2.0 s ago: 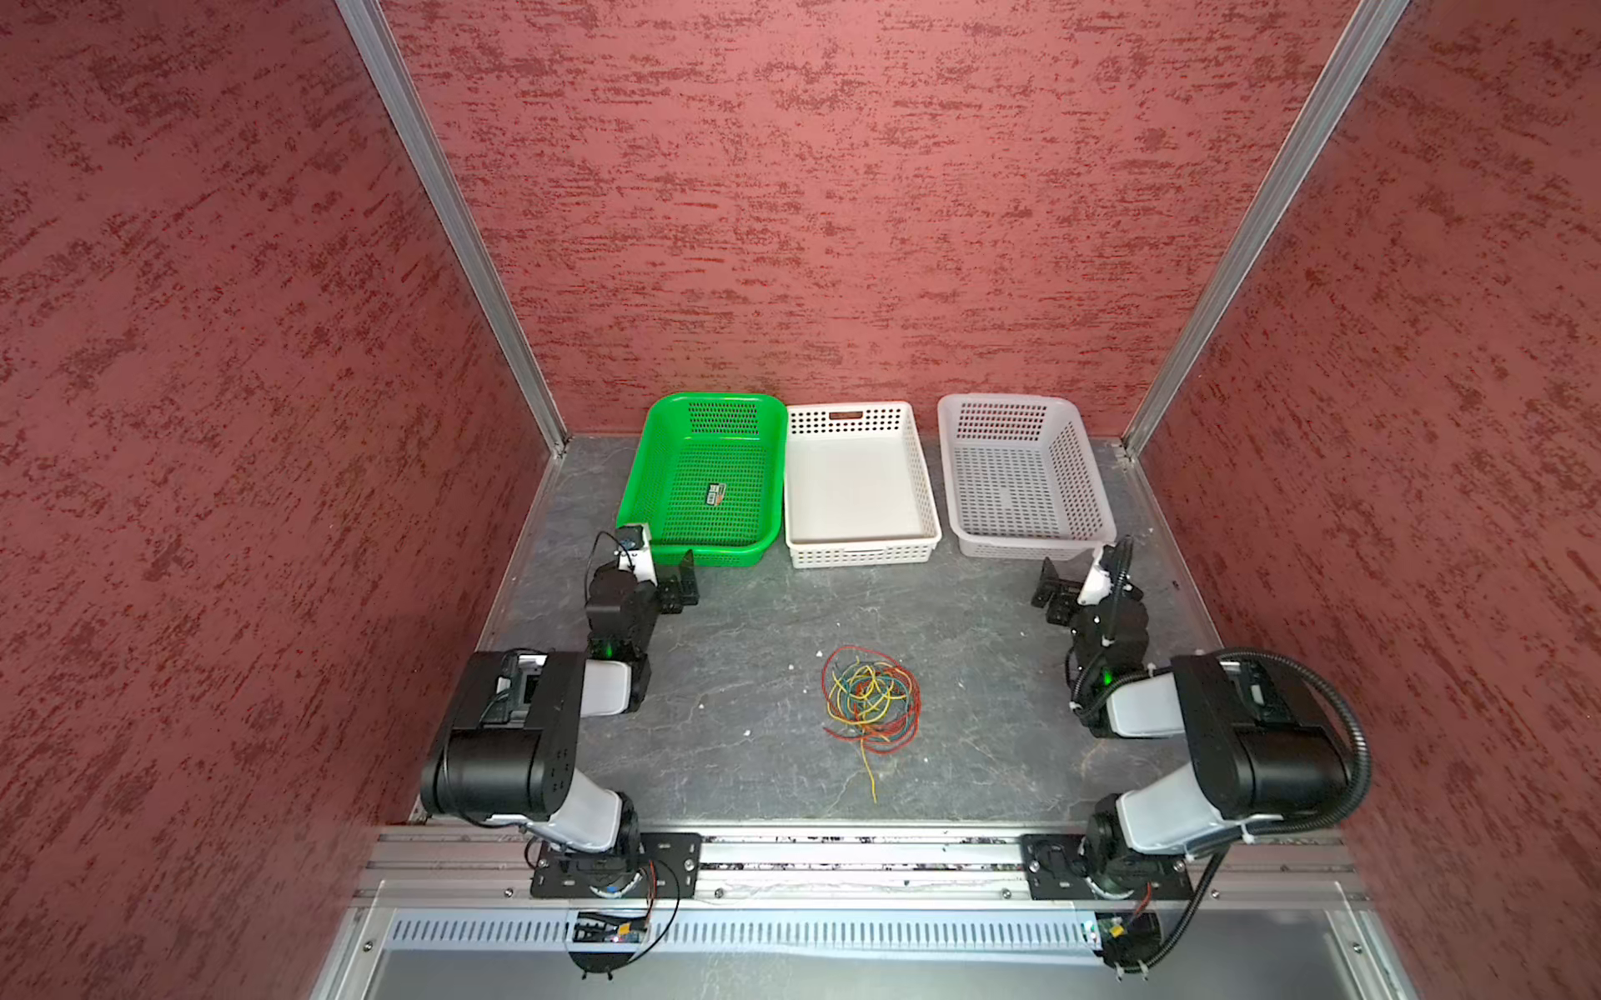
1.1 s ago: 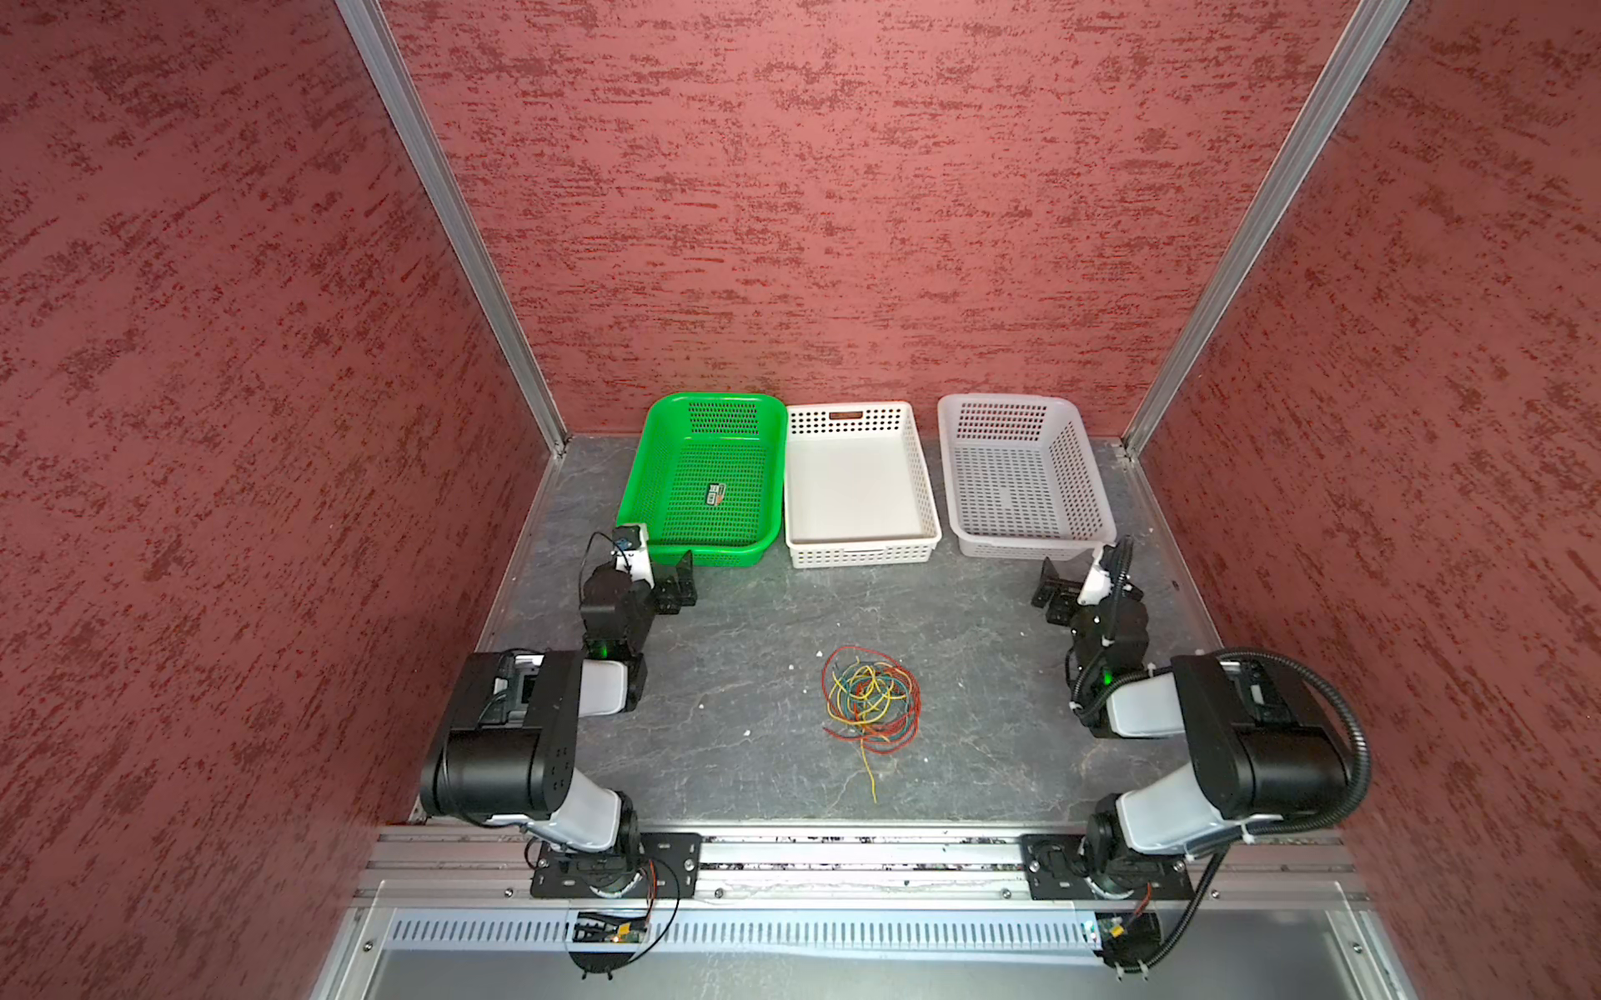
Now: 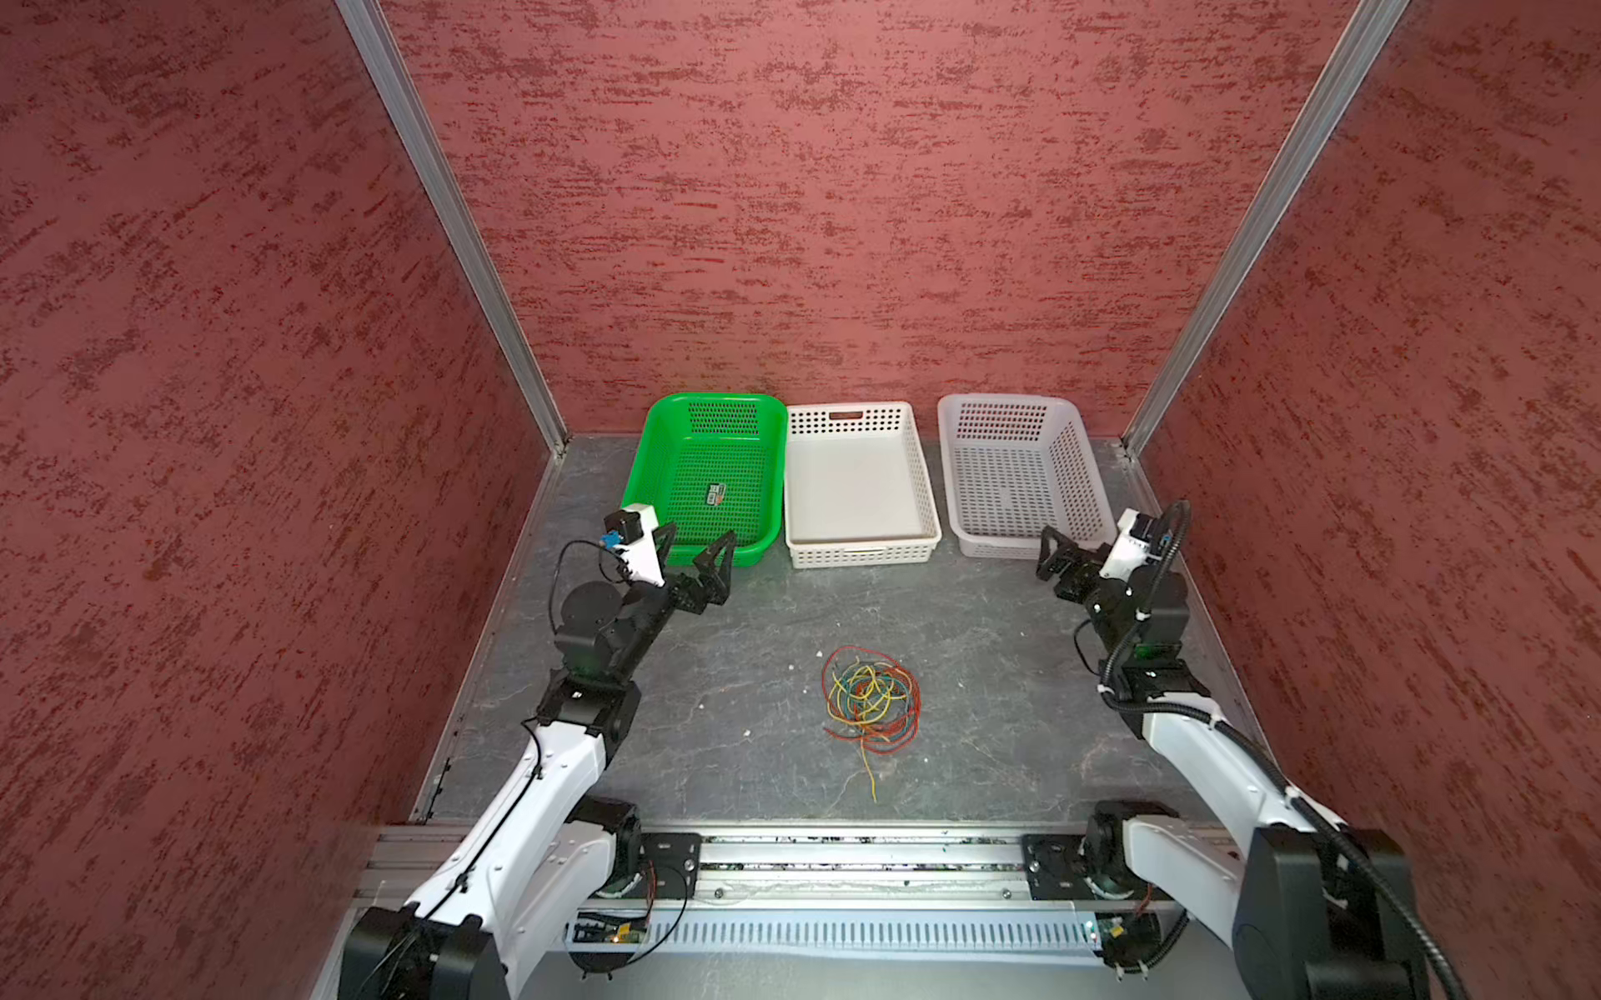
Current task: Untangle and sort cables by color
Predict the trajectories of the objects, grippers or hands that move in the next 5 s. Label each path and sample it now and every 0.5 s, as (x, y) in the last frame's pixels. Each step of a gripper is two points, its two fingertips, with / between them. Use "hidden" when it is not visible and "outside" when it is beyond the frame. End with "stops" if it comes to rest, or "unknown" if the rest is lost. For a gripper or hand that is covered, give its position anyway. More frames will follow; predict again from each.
green cable: (863, 687) (863, 687) (863, 687) (863, 687) (863, 687) (863, 687) (873, 672) (884, 655) (900, 621) (924, 560) (948, 499)
robot's left gripper: (678, 525)/(733, 534) (792, 574)/(843, 606) (795, 610)/(842, 642) (801, 618)/(846, 650) (807, 627)/(851, 661) (832, 634)/(873, 674) (847, 641)/(886, 681) stops
robot's right gripper: (1044, 529)/(1096, 546) (917, 619)/(956, 614) (897, 675)/(920, 663) (894, 687)/(911, 676) (897, 696)/(903, 692) (899, 693)/(899, 693) (892, 673)/(893, 672) (891, 662)/(892, 662) (908, 616)/(909, 615) (970, 532)/(972, 532) (1005, 498)/(1007, 497)

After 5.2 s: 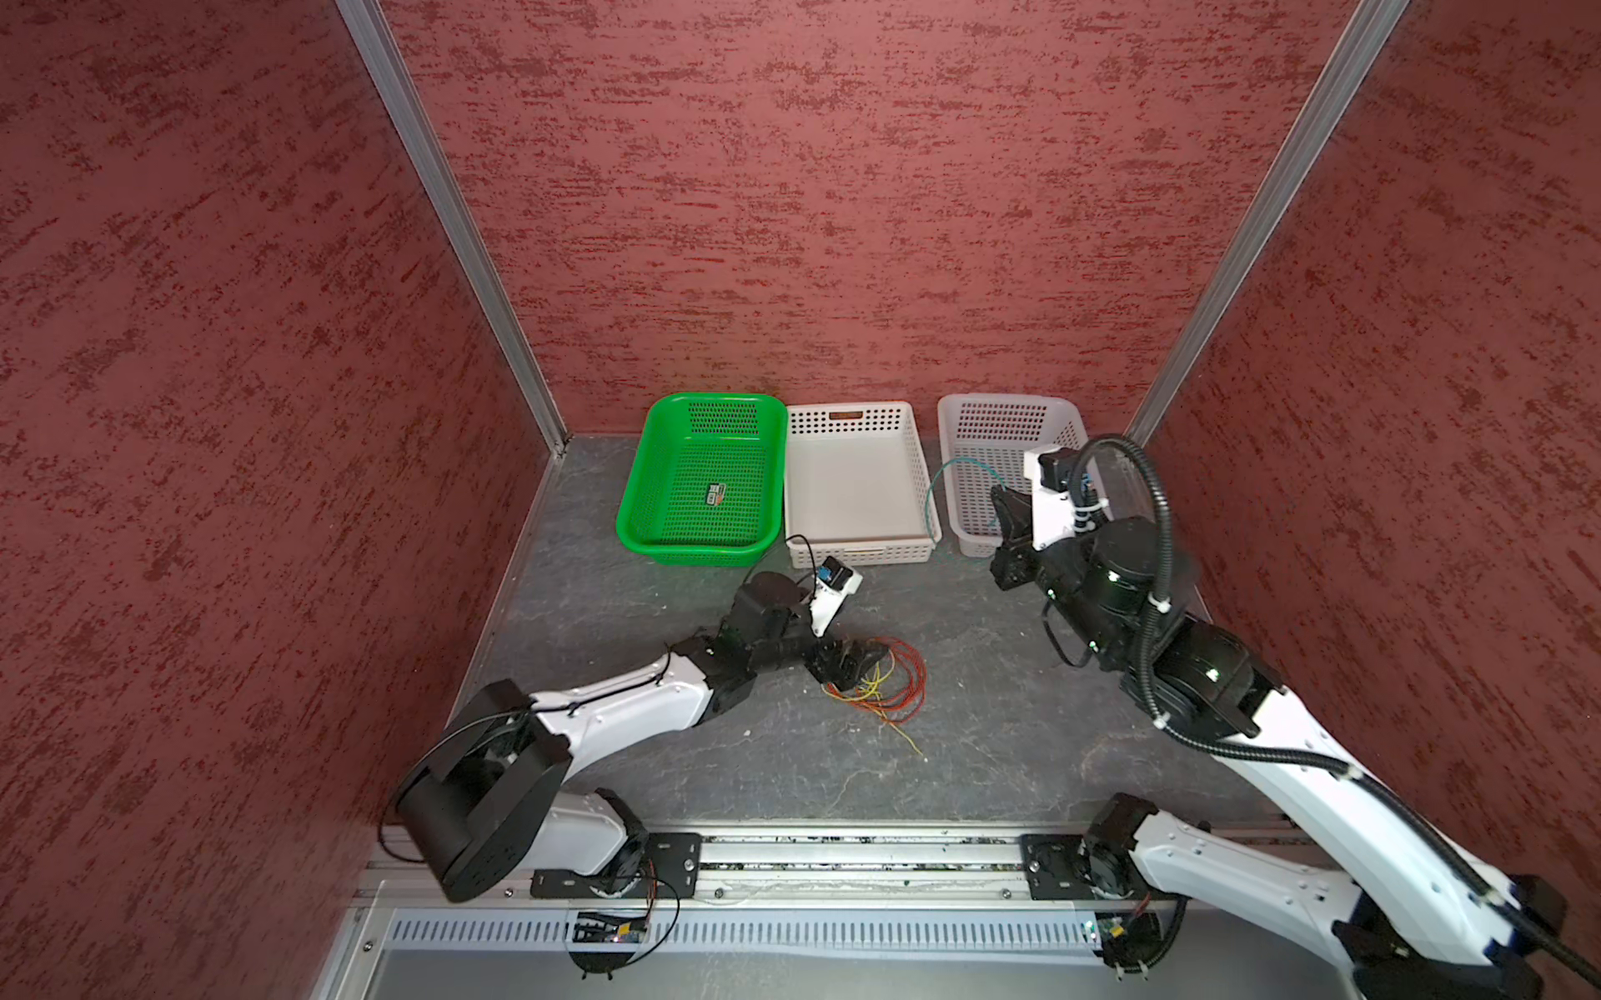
green cable: (958, 475) (977, 475) (997, 475) (992, 475) stops
robot's left gripper: (845, 609)/(885, 649) (783, 581)/(828, 612) (773, 587)/(818, 615) (774, 596)/(818, 624) (777, 606)/(821, 631) (810, 605)/(840, 621) (841, 626)/(857, 634) (848, 635)/(860, 642) (849, 639)/(856, 642) (855, 642)/(855, 642) (858, 623)/(859, 624)
robot's right gripper: (996, 492)/(997, 491) (970, 443)/(971, 443) (1041, 417)/(1041, 418) (1008, 455)/(1036, 461) (1009, 449)/(1050, 456) (924, 574)/(960, 566) (918, 605)/(952, 596) (915, 605)/(948, 597) (912, 607)/(945, 599) (889, 622)/(920, 610) (861, 647)/(892, 631)

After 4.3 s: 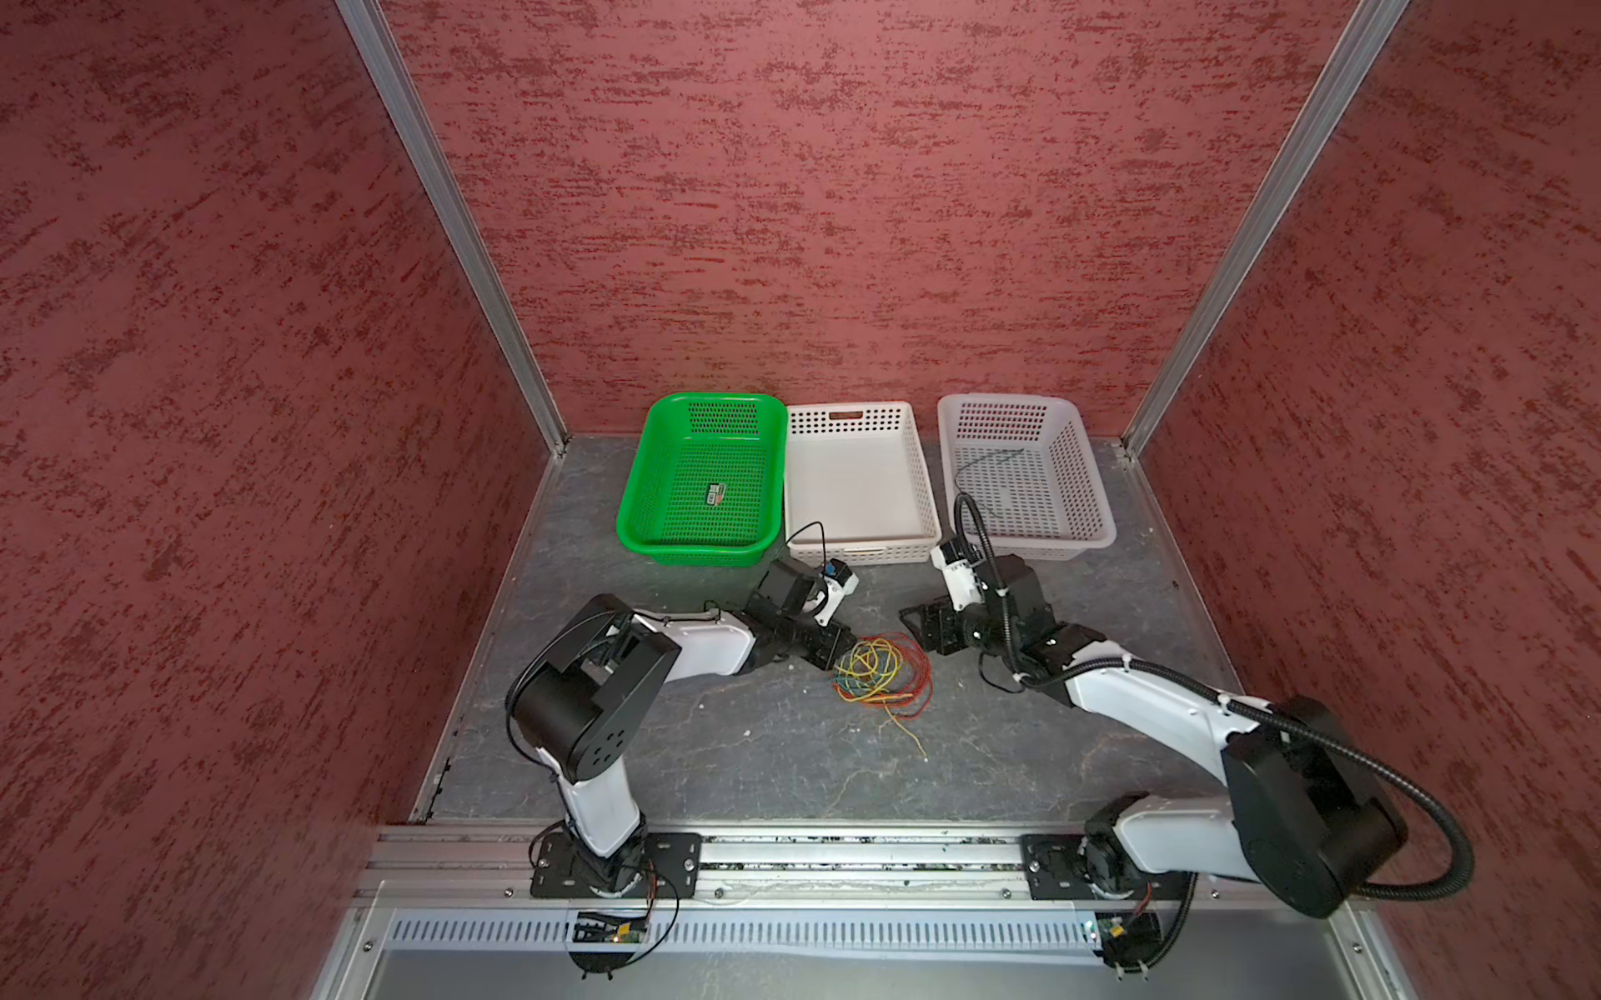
yellow cable: (868, 672) (866, 667) (864, 662) (854, 650) (839, 633) (820, 616) (775, 548) (786, 544) (836, 610) stops
red cable: (886, 675) (883, 672) (881, 669) (873, 667) (860, 665) (862, 661) (877, 618) (887, 614) (913, 672) (922, 680) (928, 682)
robot's left gripper: (853, 643)/(854, 643) (857, 631)/(858, 632) (852, 606)/(853, 606) (820, 568)/(820, 568) (778, 522)/(779, 522) (742, 502)/(743, 502) (667, 446)/(668, 447) (666, 426)/(667, 427) (752, 488)/(753, 489) (758, 501)/(759, 502) (758, 499)/(759, 500)
robot's right gripper: (900, 616)/(932, 605) (866, 641)/(896, 625) (863, 647)/(893, 632) (865, 648)/(894, 634) (869, 643)/(897, 630) (873, 640)/(903, 628) (883, 646)/(913, 634) (887, 640)/(923, 625) (914, 594)/(958, 577) (981, 556)/(1029, 554) (928, 601)/(958, 590)

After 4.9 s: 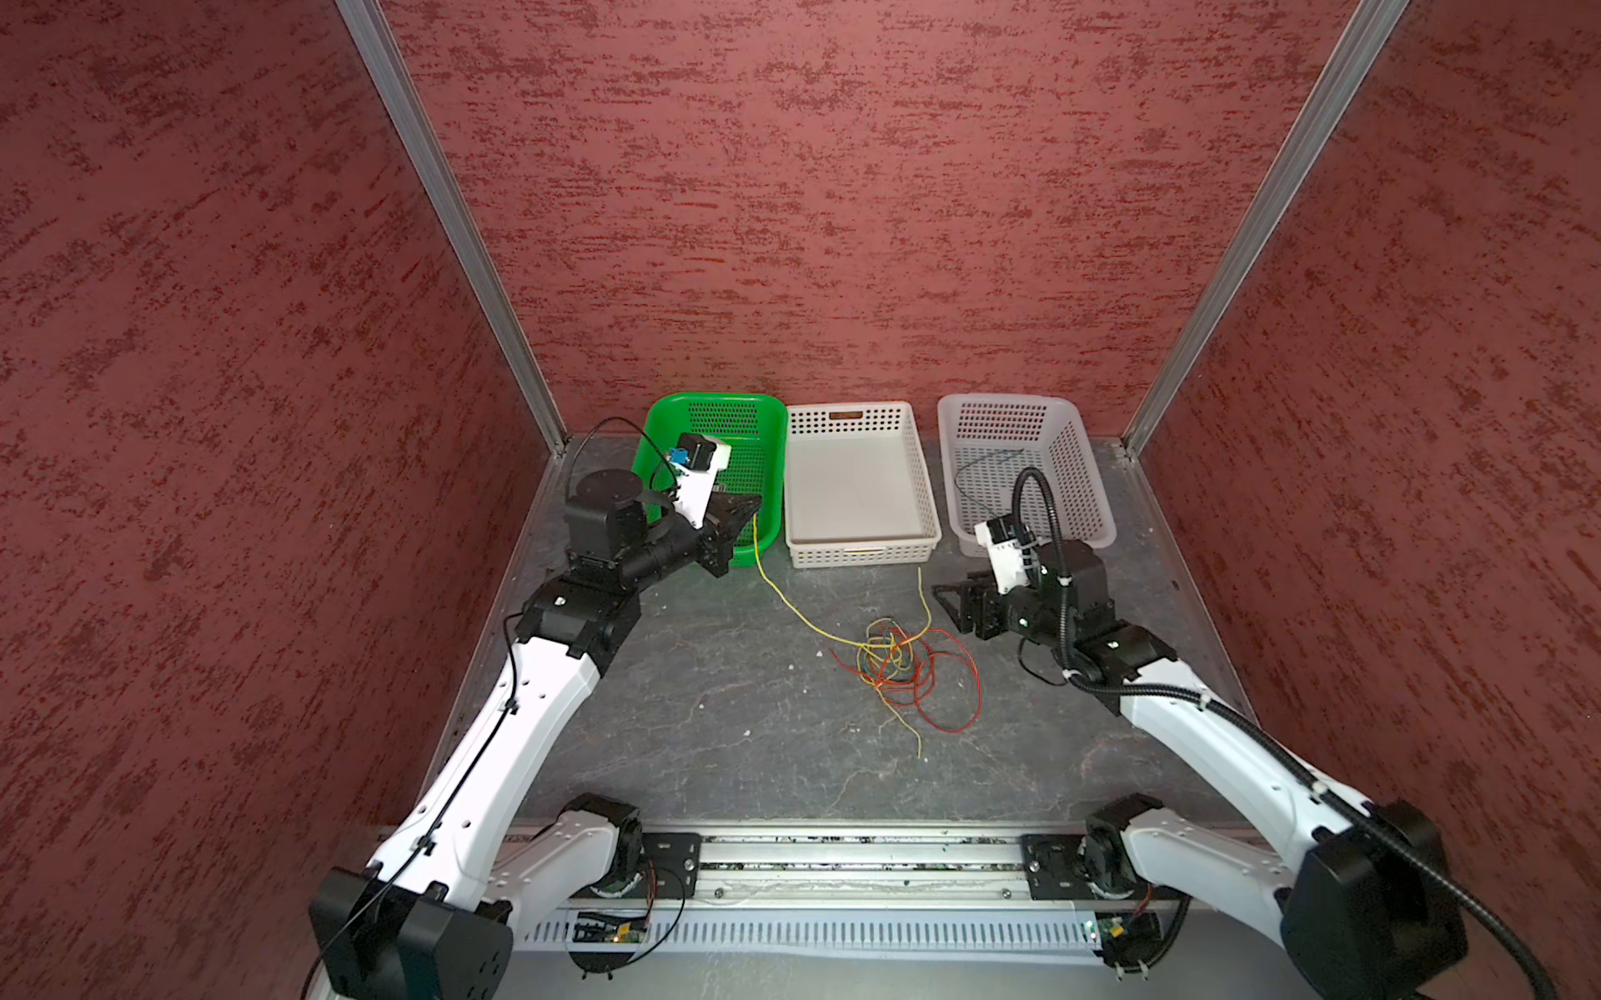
yellow cable: (841, 618) (833, 609) (826, 601) (799, 560) (809, 509) (833, 495) (846, 499) (858, 503) stops
red cable: (928, 682) (926, 681) (924, 680) (926, 669) (928, 659) (929, 653) (929, 647) (930, 640) (929, 631) stops
robot's left gripper: (758, 500)/(759, 500) (756, 498)/(756, 499) (748, 495)/(749, 495) (701, 460)/(702, 461) (713, 411)/(713, 411) (790, 380)/(791, 380) (825, 408)/(850, 425) (823, 420)/(871, 456) (837, 505)/(870, 553) (862, 553)/(882, 593) (879, 560)/(885, 572)
robot's right gripper: (934, 590)/(966, 579) (918, 634)/(940, 623) (922, 634)/(928, 631) (946, 632)/(946, 631) (953, 625)/(954, 625) (954, 614)/(955, 614) (956, 610)/(957, 610) (952, 596)/(953, 596) (945, 585)/(945, 585) (933, 577)/(933, 577) (923, 582)/(924, 582)

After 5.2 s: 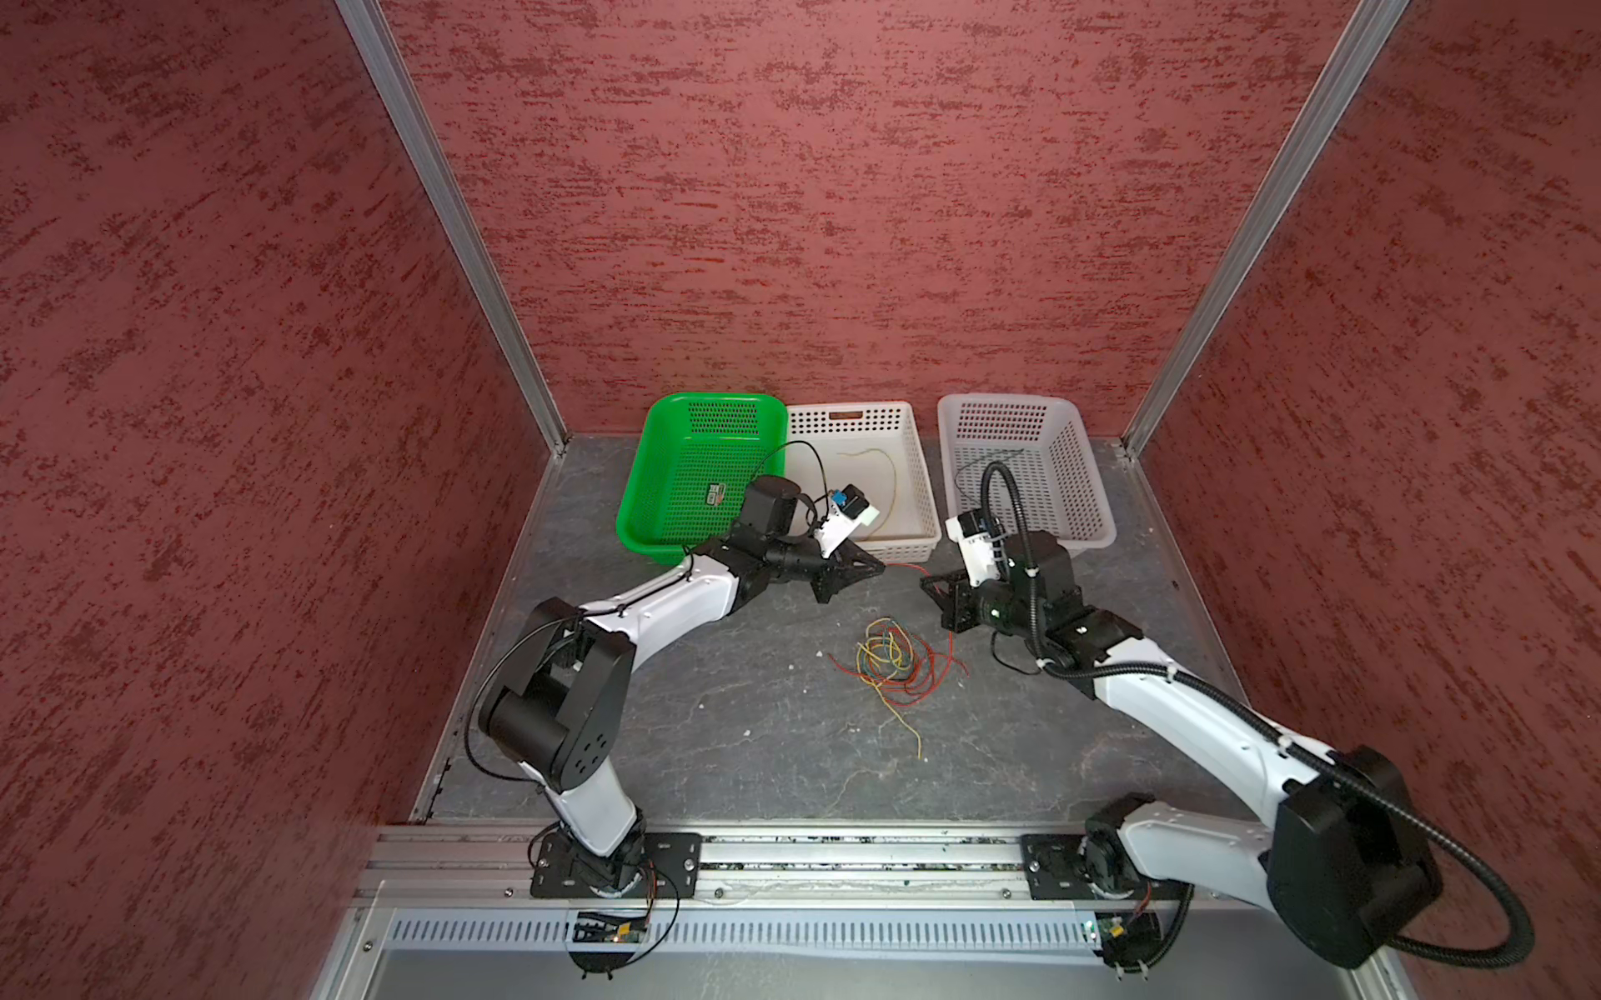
red cable: (923, 623) (905, 581) (887, 540) (853, 489) (717, 437) (693, 409) (726, 412) (736, 437) (735, 470) (725, 502) (713, 500)
robot's left gripper: (882, 568)/(883, 569) (881, 560)/(881, 561) (858, 517)/(858, 519) (749, 445)/(750, 447) (651, 373)/(652, 374) (616, 325)/(617, 325) (632, 299)/(634, 299) (674, 336)/(676, 336) (684, 402)/(685, 402) (678, 466)/(714, 468) (690, 447)/(748, 457)

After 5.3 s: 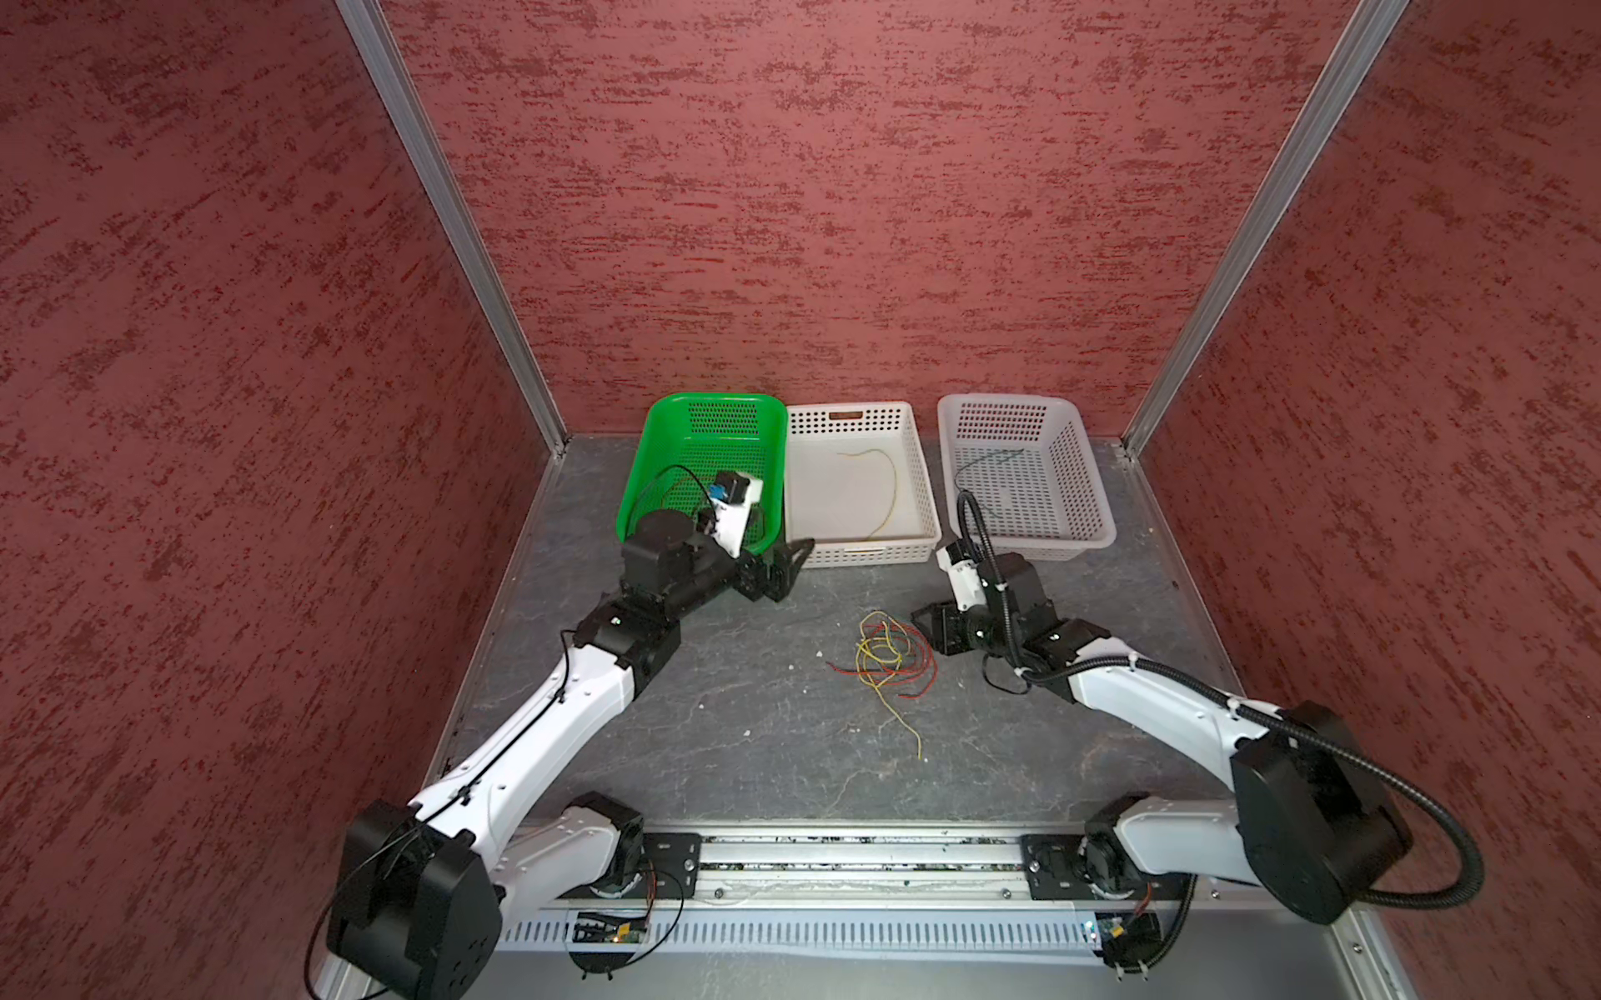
yellow cable: (883, 670) (883, 670) (883, 670) (886, 675) (883, 678) (881, 681) (876, 687) (871, 669) (865, 640) (862, 640) (872, 649)
red cable: (896, 660) (896, 660) (896, 660) (896, 660) (895, 662) (893, 664) (890, 666) (882, 670) (870, 672) stops
robot's left gripper: (760, 514)/(811, 544) (826, 620)/(858, 651) (851, 636)/(873, 658) (876, 648)/(885, 658) (885, 660)/(886, 660) (885, 665)/(886, 665) (885, 656)/(885, 657) (879, 642)/(880, 642) (869, 580)/(870, 581) (862, 593)/(862, 594) (876, 602)/(876, 602)
robot's right gripper: (911, 618)/(932, 614) (898, 629)/(919, 623) (894, 626)/(916, 621) (892, 627)/(913, 621) (891, 627)/(913, 621) (883, 644)/(905, 636) (879, 657)/(900, 647) (869, 649)/(888, 639) (879, 657)/(897, 648) (887, 626)/(911, 609) (870, 630)/(896, 614)

